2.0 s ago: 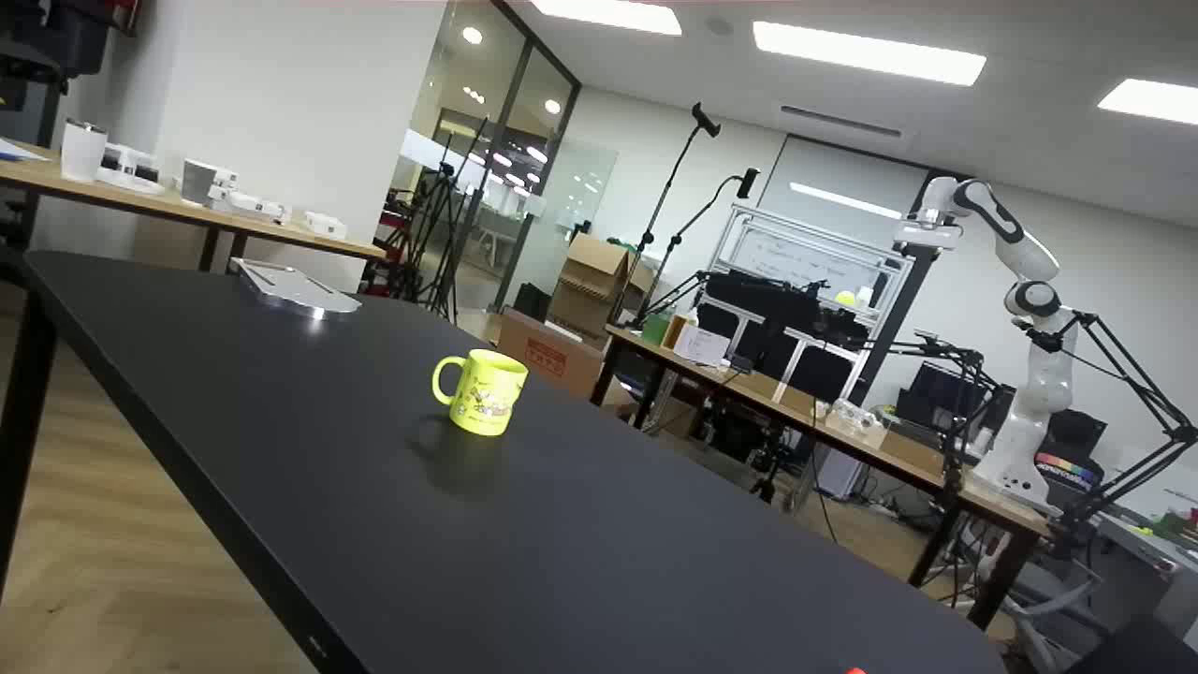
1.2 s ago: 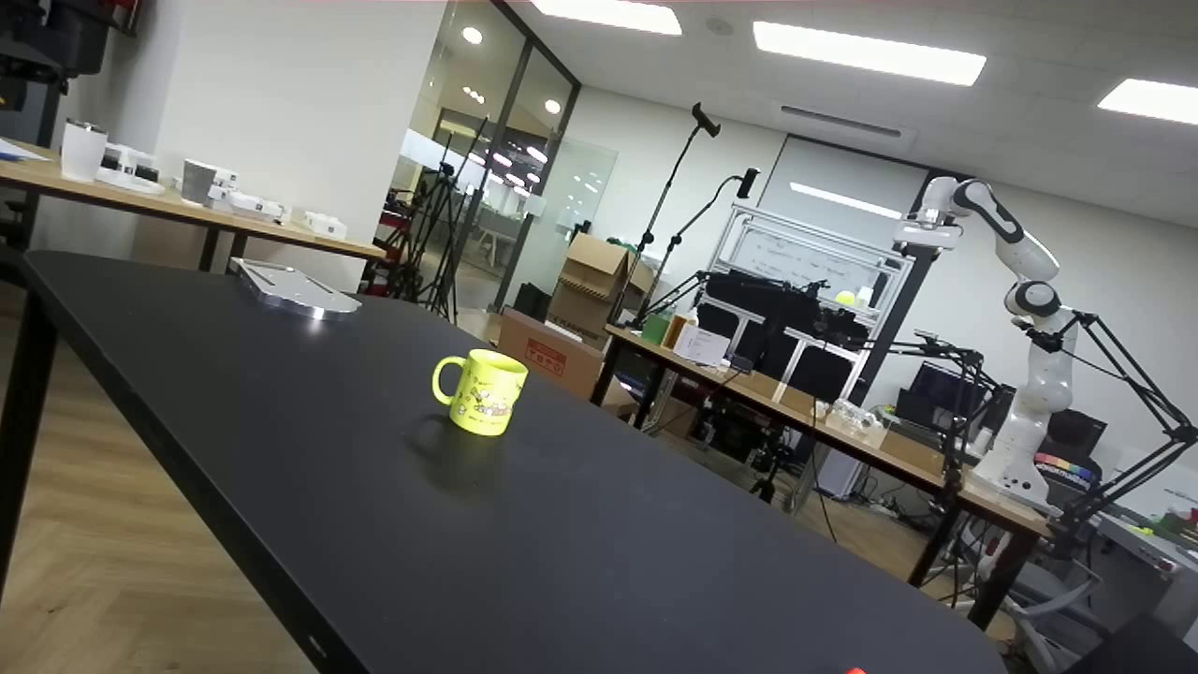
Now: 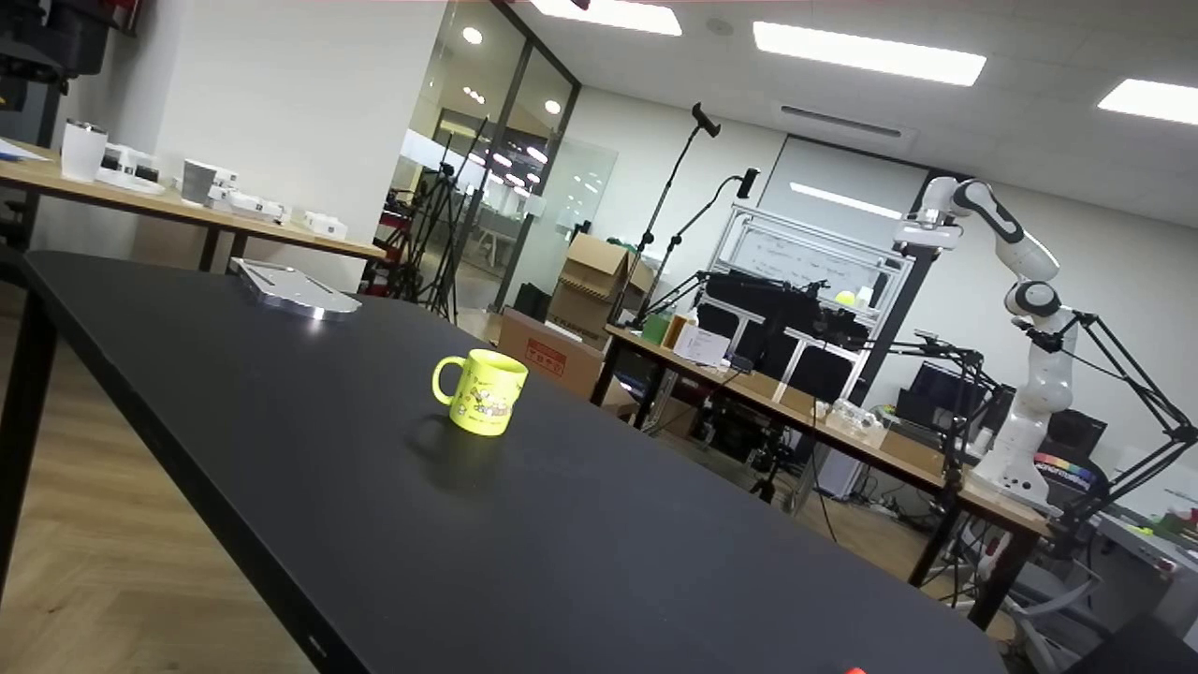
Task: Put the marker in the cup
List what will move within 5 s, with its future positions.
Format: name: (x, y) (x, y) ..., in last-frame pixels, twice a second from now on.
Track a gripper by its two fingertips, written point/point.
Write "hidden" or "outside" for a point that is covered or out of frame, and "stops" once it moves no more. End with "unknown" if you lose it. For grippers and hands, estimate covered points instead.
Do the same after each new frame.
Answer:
black two-finger gripper: (509, 0)/(582, 7) (540, 15)/(617, 22) (584, 37)/(668, 47) (740, 136)/(855, 156) (810, 280)/(939, 316) (828, 332)/(964, 371) (815, 379)/(947, 429) (805, 437)/(932, 500) (828, 517)/(955, 593) (831, 536)/(959, 614) (816, 568)/(935, 652)

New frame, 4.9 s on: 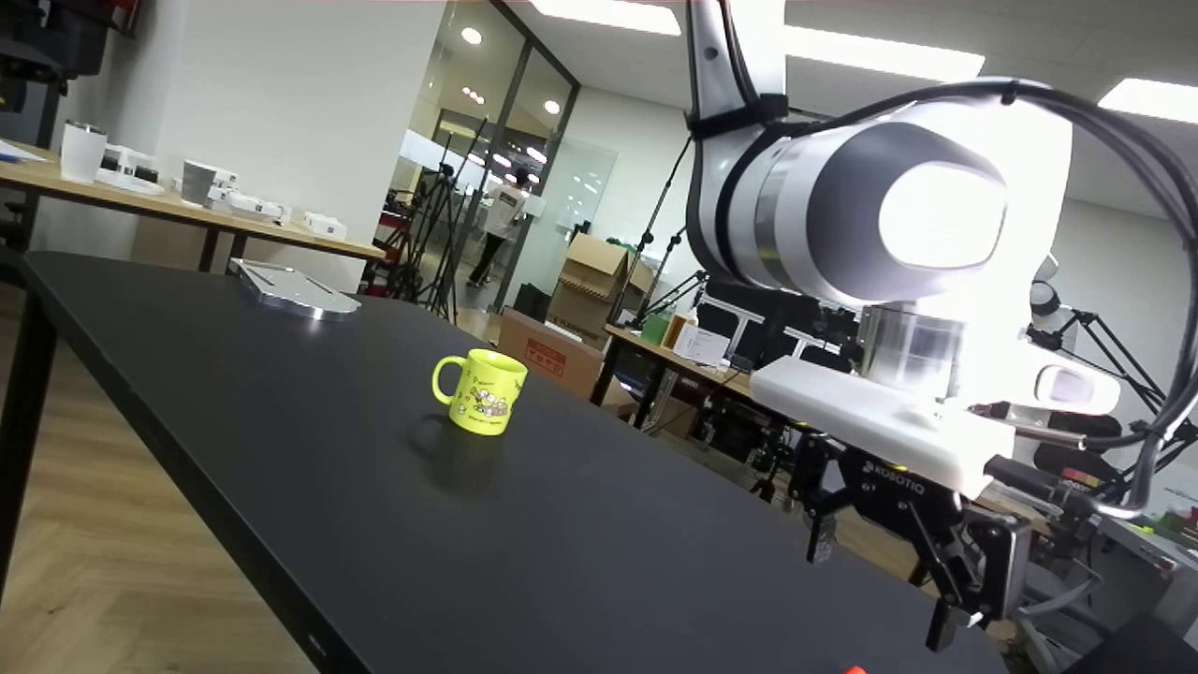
white marker with orange-red ends: (855, 672) (855, 672) (855, 672) hidden hidden hidden (719, 575) (646, 495) (578, 392) (541, 317) (508, 301)
black two-finger gripper: (816, 560)/(936, 648) (815, 618)/(929, 672) (793, 649)/(902, 672) outside outside outside (715, 565)/(726, 575) (642, 484)/(652, 494) (574, 382)/(582, 390) (538, 308)/(543, 316) (506, 293)/(510, 301)

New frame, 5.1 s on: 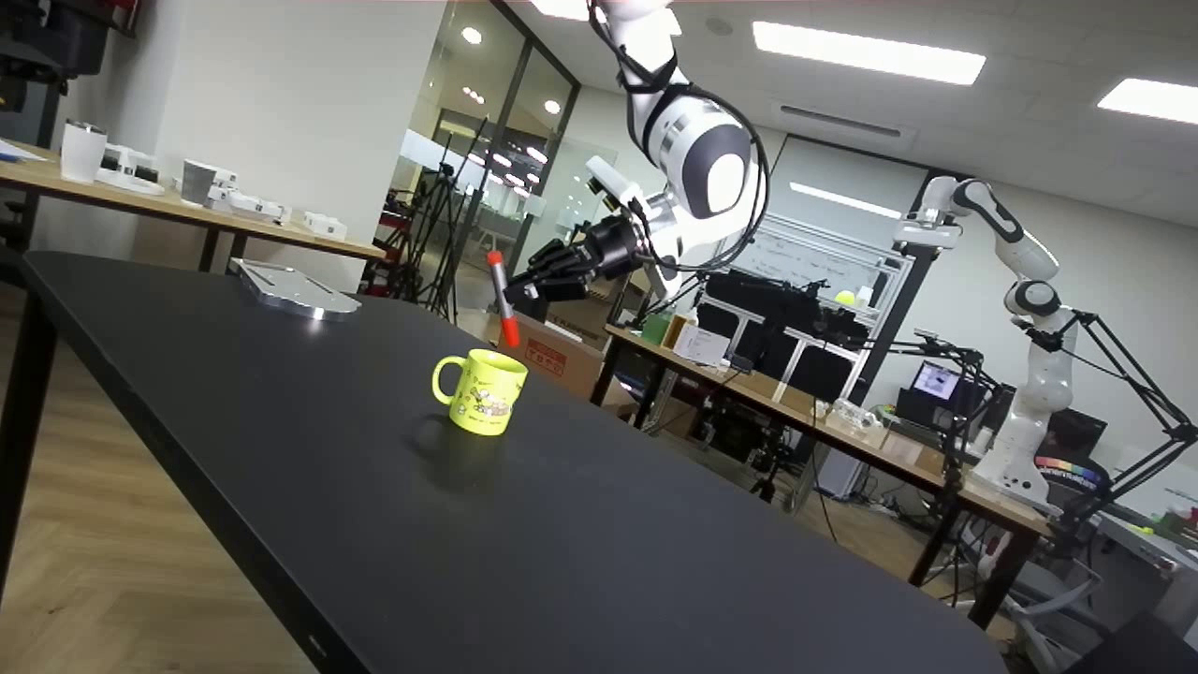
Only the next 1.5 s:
white marker with orange-red ends: (504, 300) (495, 328) (487, 356) (479, 382)
black two-finger gripper: (502, 292)/(505, 300) (504, 297)/(509, 312) (505, 302)/(513, 325) (507, 307)/(517, 337)

